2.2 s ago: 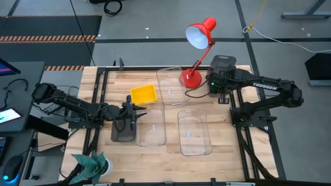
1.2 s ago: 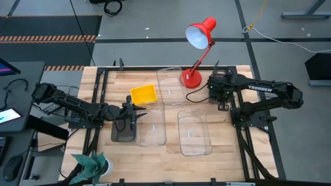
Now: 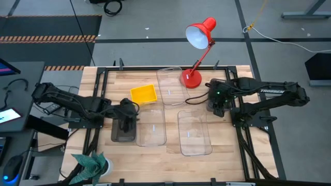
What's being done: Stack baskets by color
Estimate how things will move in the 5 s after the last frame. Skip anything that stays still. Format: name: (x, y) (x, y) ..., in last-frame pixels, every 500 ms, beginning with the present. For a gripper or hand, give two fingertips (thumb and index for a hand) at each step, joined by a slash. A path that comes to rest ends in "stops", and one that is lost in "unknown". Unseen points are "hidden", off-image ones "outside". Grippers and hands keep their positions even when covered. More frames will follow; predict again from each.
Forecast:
dark gray basket: (124, 125) (124, 125) (124, 125) (125, 122) (129, 116) (132, 110) (157, 101) (167, 99) (172, 100) (175, 97) (176, 97)
robot's left gripper: (139, 115)/(139, 119) (126, 131)/(127, 134) (124, 139)/(125, 144) (122, 139)/(123, 144) (120, 143)/(120, 143) (124, 131)/(124, 131) (151, 116)/(151, 116) (161, 114)/(161, 114) (164, 114)/(164, 114) (166, 112)/(166, 112) (167, 112)/(167, 112)
robot's right gripper: (211, 109)/(212, 104) (208, 108)/(210, 103) (206, 107)/(207, 101) (206, 107)/(207, 101) (206, 107)/(207, 101) (205, 107)/(206, 101) (204, 97)/(206, 92) (198, 82)/(201, 77) (184, 81)/(186, 76) (179, 84)/(180, 78) (180, 83)/(181, 80)

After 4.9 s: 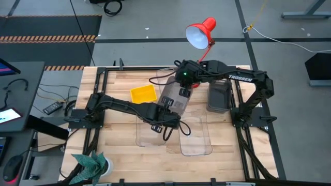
dark gray basket: (219, 95) (219, 95) (219, 95) (219, 95) (219, 96) (218, 98) (217, 101) (215, 106) (214, 108) stops
dark gray basket: (218, 97) (218, 97) (218, 97) (218, 97) (218, 98) (218, 99) (217, 102) (215, 107) (214, 110) stops
dark gray basket: (175, 97) (176, 97) (186, 100) (205, 101) (211, 99) (216, 96) (218, 98) (216, 103) (215, 106) stops
robot's left gripper: (167, 111)/(166, 112) (168, 111)/(168, 112) (171, 110)/(169, 117) (168, 115)/(166, 120) (163, 117)/(163, 121) (159, 119)/(159, 124) (156, 119)/(155, 124) (155, 119)/(155, 124) (157, 120)/(157, 125) (163, 126)/(162, 130) (159, 123)/(158, 127)
robot's right gripper: (179, 83)/(180, 79) (181, 82)/(181, 82) (186, 84)/(186, 84) (204, 83)/(204, 83) (220, 75)/(220, 75) (220, 77)/(220, 77) (215, 81)/(215, 81) (214, 89)/(215, 89) (211, 94)/(211, 90) (212, 94)/(214, 87) (221, 94)/(223, 88)

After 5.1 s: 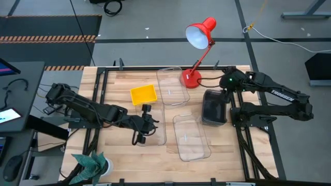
clear plastic basket: (191, 137) (191, 137) (191, 137) (191, 137) (191, 137) (191, 137) (191, 137) (191, 137) (191, 137) (191, 135) (188, 123)
robot's left gripper: (158, 122)/(158, 127) (157, 121)/(156, 125) (157, 119)/(156, 123) (154, 120)/(153, 124) (151, 123)/(151, 127) (146, 134)/(145, 141) (146, 130)/(146, 136) stops
robot's right gripper: (220, 91)/(223, 85) (218, 87)/(221, 82) (216, 91)/(219, 86) (207, 101)/(209, 96) (198, 123)/(199, 117) (194, 137)/(194, 131) (194, 157)/(193, 151) (194, 165)/(192, 158) (195, 163)/(194, 157) (196, 161)/(196, 160) (194, 145)/(194, 145)

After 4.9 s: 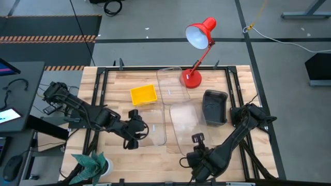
clear plastic basket: (190, 128) (177, 102) (175, 95) (172, 87) (172, 85) (173, 87) (174, 88) stops
clear plastic basket: (151, 124) (151, 124) (151, 124) (151, 124) (151, 124) (151, 124) (151, 124) (151, 124) (151, 123) (155, 117) (160, 100)
robot's left gripper: (146, 128)/(146, 134) (146, 128)/(146, 134) (144, 128)/(145, 134) (142, 129)/(142, 136) (141, 128)/(142, 134) (146, 133)/(147, 140) (150, 143)/(150, 151) (151, 142)/(151, 150) (149, 146)/(149, 148) (151, 143)/(151, 144) (162, 123)/(162, 123)
robot's right gripper: (196, 149)/(195, 149) (185, 124)/(185, 124) (178, 106)/(178, 106) (178, 102)/(178, 102) (179, 108)/(179, 107) (181, 107)/(180, 102) (182, 112)/(182, 107) (184, 118)/(184, 113) (187, 122)/(187, 117) (193, 122)/(193, 117) (195, 122)/(196, 117)

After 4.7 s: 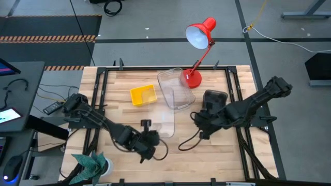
dark gray basket: (214, 108) (214, 108) (214, 108) (214, 108) (214, 108) (214, 108) (214, 108) (214, 108) (214, 108) (214, 103) (215, 92)
dark gray basket: (214, 110) (214, 110) (214, 110) (214, 110) (214, 110) (214, 110) (214, 110) (214, 110) (214, 110) (214, 104) (214, 93)
dark gray basket: (214, 107) (214, 107) (214, 107) (214, 107) (214, 107) (214, 107) (214, 107) (214, 107) (214, 107) (214, 102) (215, 90)
clear plastic basket: (176, 88) (176, 88) (176, 89) (176, 91) (175, 94) stops
clear plastic basket: (158, 113) (161, 91) (166, 82) (170, 86) (173, 90) (173, 93) stops
clear plastic basket: (176, 89) (176, 89) (176, 90) (176, 92) (175, 95) stops
robot's left gripper: (155, 136)/(155, 136) (168, 114)/(168, 115) (176, 102)/(176, 102) (179, 107)/(179, 107) (175, 112)/(175, 112) (175, 110)/(176, 116) (169, 117)/(169, 122) (164, 121)/(164, 125) (149, 114)/(150, 118) (140, 106)/(141, 110) (134, 103)/(135, 107)
robot's right gripper: (194, 123)/(195, 118) (195, 120)/(196, 114) (195, 119)/(197, 113) (197, 118)/(198, 113) (197, 118)/(199, 113) (197, 118)/(198, 113) (204, 114)/(204, 113) (211, 106)/(211, 106) (206, 126)/(206, 126) (216, 122)/(216, 122) (215, 104)/(215, 104)

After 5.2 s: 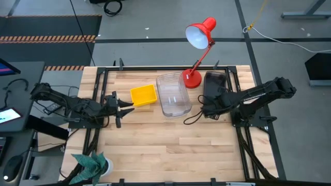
human hand: outside outside outside outside outside outside outside outside (0, 184)/(2, 174) (0, 175)/(5, 165) (1, 168)/(8, 159)
robot's left gripper: (134, 104)/(134, 108) (133, 107)/(133, 110) (125, 101)/(126, 104) (122, 97)/(123, 101) (124, 100)/(124, 100) (125, 102)/(125, 103) stops
robot's right gripper: (215, 101)/(215, 101) (199, 108)/(199, 108) (202, 108)/(202, 108) (207, 104)/(207, 104) (207, 100)/(207, 100) stops

